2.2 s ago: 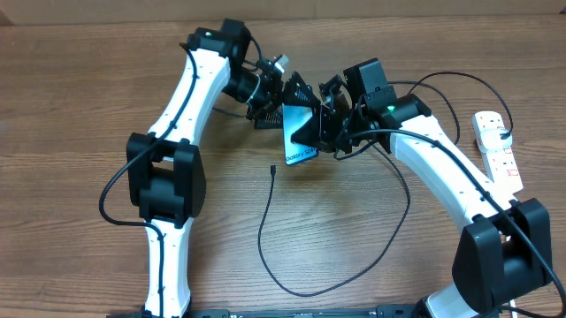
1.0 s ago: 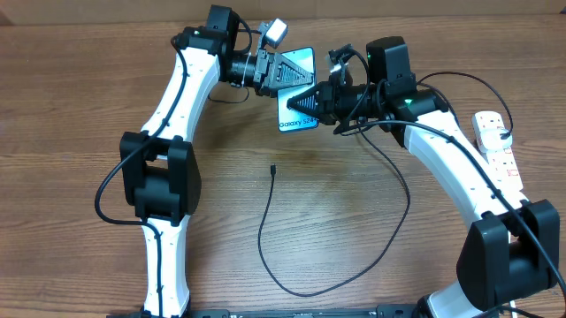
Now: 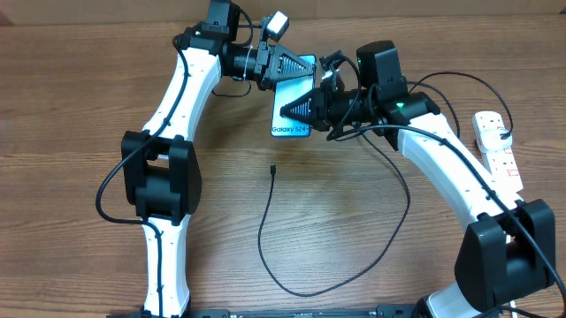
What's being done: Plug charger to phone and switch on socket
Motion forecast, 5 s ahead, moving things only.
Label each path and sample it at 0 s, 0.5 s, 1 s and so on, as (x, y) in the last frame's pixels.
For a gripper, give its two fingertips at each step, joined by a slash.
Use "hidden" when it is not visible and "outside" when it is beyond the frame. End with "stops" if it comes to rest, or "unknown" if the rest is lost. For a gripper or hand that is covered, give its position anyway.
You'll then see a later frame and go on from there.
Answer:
blue-screen Galaxy phone: (294, 95) (298, 90) (300, 86) (301, 87) (306, 87) (310, 86) (311, 86) (311, 87) (294, 99) (270, 114) (250, 122)
robot's left gripper: (312, 76)/(313, 69) (314, 75)/(314, 73) (314, 75)/(314, 75) (313, 78)/(314, 72) (314, 79)/(314, 73) (323, 83)/(324, 78) (326, 85)/(327, 81) (326, 84)/(326, 83) (325, 87)/(325, 87) (277, 112)/(277, 112) (254, 118)/(254, 118)
robot's right gripper: (284, 114)/(284, 114) (288, 103)/(290, 105) (293, 114)/(300, 120) (297, 121)/(297, 121) (304, 118)/(304, 118) (305, 117)/(305, 117) (306, 118)/(306, 118) (304, 120)/(304, 120) (295, 116)/(313, 131) (317, 133)/(350, 146) (338, 132)/(376, 143)

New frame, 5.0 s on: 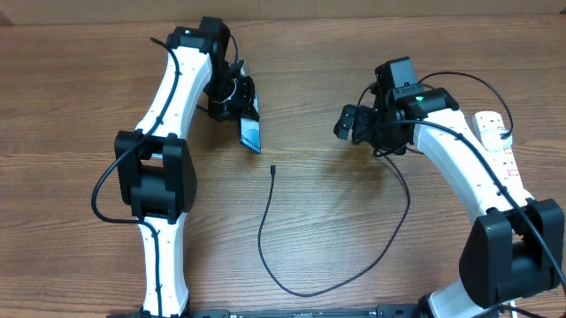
blue-screen Galaxy phone: (250, 122) (268, 133) (282, 135) (296, 133) (300, 131) (304, 119) (314, 127) (326, 142) (328, 153) (295, 149) (261, 145)
robot's left gripper: (254, 118)/(254, 118) (275, 137)/(275, 137) (312, 141)/(312, 141) (309, 131)/(310, 131) (310, 130)/(310, 130) (324, 115)/(324, 115) (324, 113)/(324, 113) (342, 145)/(343, 145) (346, 152)/(346, 152) (279, 137)/(279, 137) (236, 135)/(237, 135)
robot's right gripper: (338, 132)/(376, 143) (338, 132)/(377, 143) (338, 132)/(377, 143) (338, 132)/(377, 143) (337, 131)/(376, 142) (358, 120)/(393, 141) (365, 124)/(399, 146) stops

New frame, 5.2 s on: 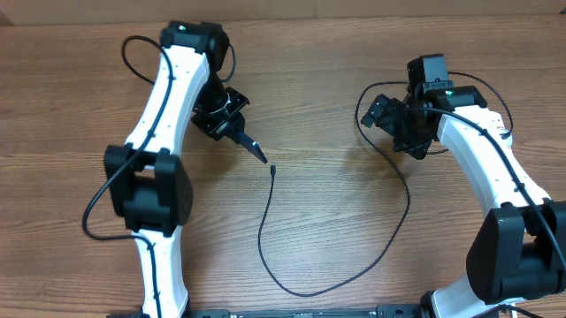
blue-screen Galaxy phone: (248, 143) (234, 125) (221, 107) (218, 105) (218, 105) (218, 105) (218, 105) (218, 105) (218, 104) (222, 92) (233, 60)
black charger cable plug: (273, 170) (273, 170) (273, 170) (273, 170) (273, 170) (273, 170) hidden hidden hidden hidden (264, 136)
robot's left gripper: (240, 140)/(240, 140) (262, 114)/(262, 114) (227, 101)/(227, 101) (224, 103)/(224, 103) (223, 103)/(223, 103) (223, 103)/(223, 103) (223, 103)/(223, 102) (223, 102)/(223, 102) (223, 102)/(223, 102) (223, 102)/(223, 102) (244, 52)/(244, 52)
robot's right gripper: (365, 124)/(399, 146) (360, 116)/(384, 132) (303, 149)/(313, 151) (275, 167)/(286, 167) (272, 169)/(280, 169) (275, 173)/(275, 173) (289, 161)/(289, 161) (303, 160)/(303, 160) (290, 156)/(290, 156) (286, 163)/(286, 163) (264, 141)/(264, 141)

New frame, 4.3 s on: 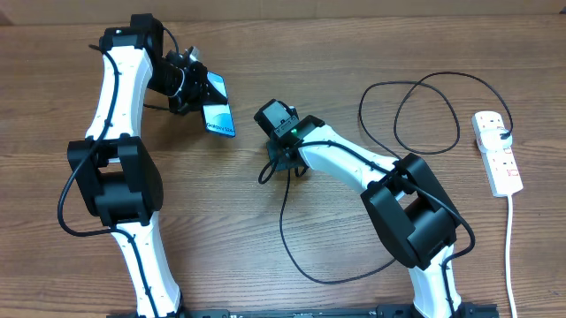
blue-screen Galaxy phone: (218, 104) (228, 73) (233, 61) (233, 63) (240, 61) (242, 57) (239, 55) (239, 48) (243, 47) stops
black charger cable plug: hidden (264, 136) (256, 132) (250, 122) (247, 111) (249, 104) (257, 97) (259, 98) (258, 91) stops
robot's left gripper: (223, 102)/(223, 102) (239, 75)/(239, 75) (244, 49)/(244, 49) (245, 57)/(245, 57) (250, 55)/(250, 55) (255, 52)/(255, 52) (252, 49)/(252, 49) (251, 40)/(251, 40) (254, 41)/(254, 41) stops
robot's right gripper: (290, 157)/(290, 157) (266, 150)/(266, 150) (256, 141)/(256, 141) (253, 125)/(253, 125) (250, 118)/(250, 118) (249, 110)/(249, 110) (261, 99)/(261, 99) (261, 103)/(261, 103) (259, 97)/(259, 97) stops

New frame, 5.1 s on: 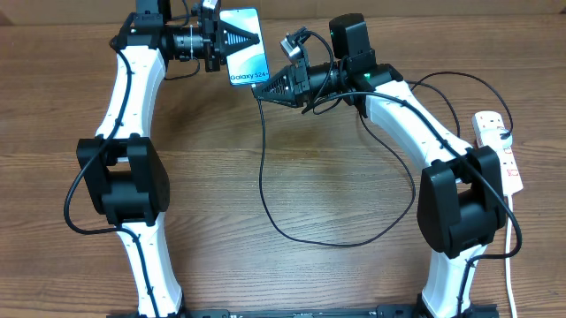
blue-screen Galaxy phone: (245, 47) (244, 47) (244, 46) (244, 45) (244, 45) (243, 45) (240, 44) (239, 45) (236, 49) (227, 58) (225, 61)
black charger cable plug: (255, 90) (250, 91) (250, 91) (251, 90) (253, 89) (254, 87) (253, 85) (253, 89) (266, 108) (284, 131) (289, 130)
robot's left gripper: (257, 41)/(257, 41) (257, 41)/(257, 41) (257, 41)/(257, 41) (257, 40)/(257, 40) (257, 40)/(257, 40) (256, 40)/(256, 40) (254, 39)/(254, 39) (249, 39)/(249, 39) (245, 42)/(245, 42) (232, 55)/(232, 55) (231, 57)/(231, 57)
robot's right gripper: (257, 95)/(257, 95) (252, 96)/(252, 96) (252, 95)/(252, 95) (254, 94)/(254, 94) (257, 92)/(257, 92) (261, 89)/(261, 89) (261, 85)/(261, 85) (254, 86)/(254, 86) (269, 112)/(269, 112) (295, 127)/(295, 127) (294, 120)/(304, 122)

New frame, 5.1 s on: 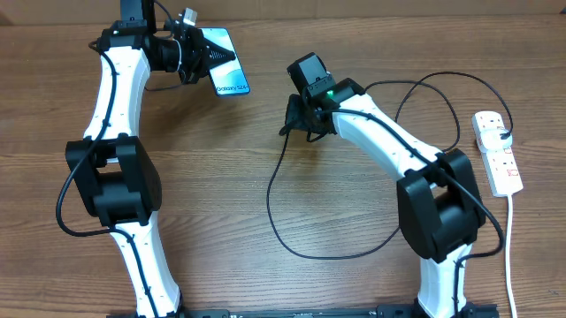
blue-screen Galaxy phone: (225, 62) (218, 63) (218, 63) (218, 63) (218, 63) (222, 58) (230, 47) (238, 35) (241, 35) stops
black charger cable plug: (289, 129) (288, 131) (288, 133) hidden hidden hidden hidden (258, 89) (258, 88) stops
robot's left gripper: (230, 57)/(230, 57) (226, 59)/(226, 59) (226, 59)/(226, 59) (226, 59)/(226, 59) (226, 59)/(226, 59) (227, 57)/(227, 57) (231, 36)/(231, 36) (248, 30)/(248, 30) (253, 30)/(253, 30) stops
robot's right gripper: (294, 120)/(304, 122) (289, 124)/(299, 126) (283, 130)/(292, 131) (280, 132)/(288, 133) (286, 132)/(287, 132) (287, 131)/(287, 131) (268, 105)/(268, 105) (260, 95)/(260, 95) (260, 95)/(260, 95) (259, 92)/(259, 92) (258, 86)/(258, 86)

